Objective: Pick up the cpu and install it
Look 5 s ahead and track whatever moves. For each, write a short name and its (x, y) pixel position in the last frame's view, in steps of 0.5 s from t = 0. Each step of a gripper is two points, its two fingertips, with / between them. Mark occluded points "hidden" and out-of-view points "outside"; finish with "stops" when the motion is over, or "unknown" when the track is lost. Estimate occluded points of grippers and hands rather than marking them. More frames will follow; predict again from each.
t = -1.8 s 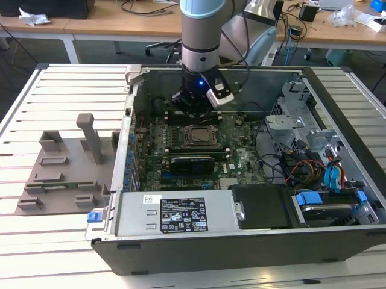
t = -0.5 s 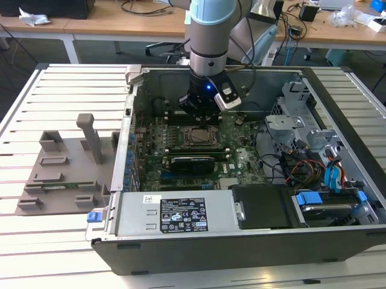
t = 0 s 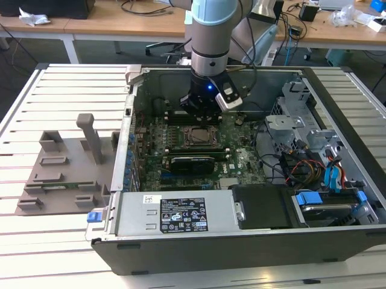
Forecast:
gripper: (204, 126)/(204, 126) (207, 126)/(207, 126) (208, 127)/(208, 127) (209, 125)/(209, 125) (210, 123)/(210, 123) (211, 121)/(210, 121) (211, 116)/(211, 116) (212, 112)/(212, 112) stops

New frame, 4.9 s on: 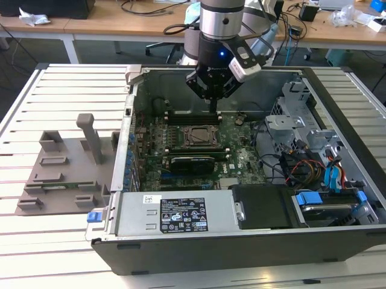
gripper: (212, 112)/(212, 112) (212, 114)/(212, 114) (213, 115)/(212, 115) (213, 117)/(213, 117) (213, 118)/(213, 118) (213, 120)/(213, 120) (212, 118)/(212, 118) (211, 123)/(211, 123) (210, 129)/(210, 129) (210, 132)/(210, 132) (210, 134)/(210, 134)

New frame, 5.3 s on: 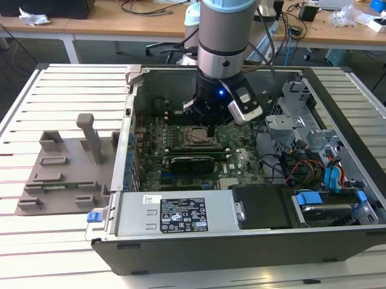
metal CPU socket lever: (198, 138) (198, 138) (198, 138) (198, 138) (198, 138) (196, 138) (195, 139) (192, 139) (190, 139) stops
gripper: (210, 135)/(210, 135) (210, 137)/(210, 137) (210, 138)/(209, 138) (209, 142)/(209, 142) (207, 144)/(207, 144) (204, 142)/(203, 142) (201, 145)/(201, 145) (197, 146)/(196, 147) (193, 147)/(193, 147) (188, 147)/(187, 147) (185, 147)/(184, 147)

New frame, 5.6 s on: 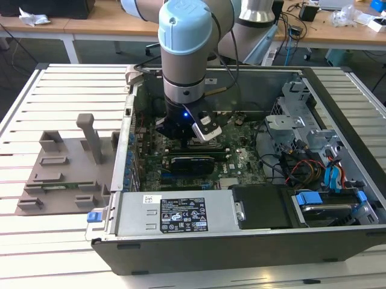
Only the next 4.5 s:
gripper: (184, 146)/(184, 146) (184, 145)/(184, 145) (184, 142)/(184, 142) (188, 140)/(188, 140) (194, 137)/(194, 137) (200, 137)/(200, 137) (203, 134)/(202, 134) (203, 129)/(203, 129) (204, 122)/(204, 122) (205, 120)/(204, 120)

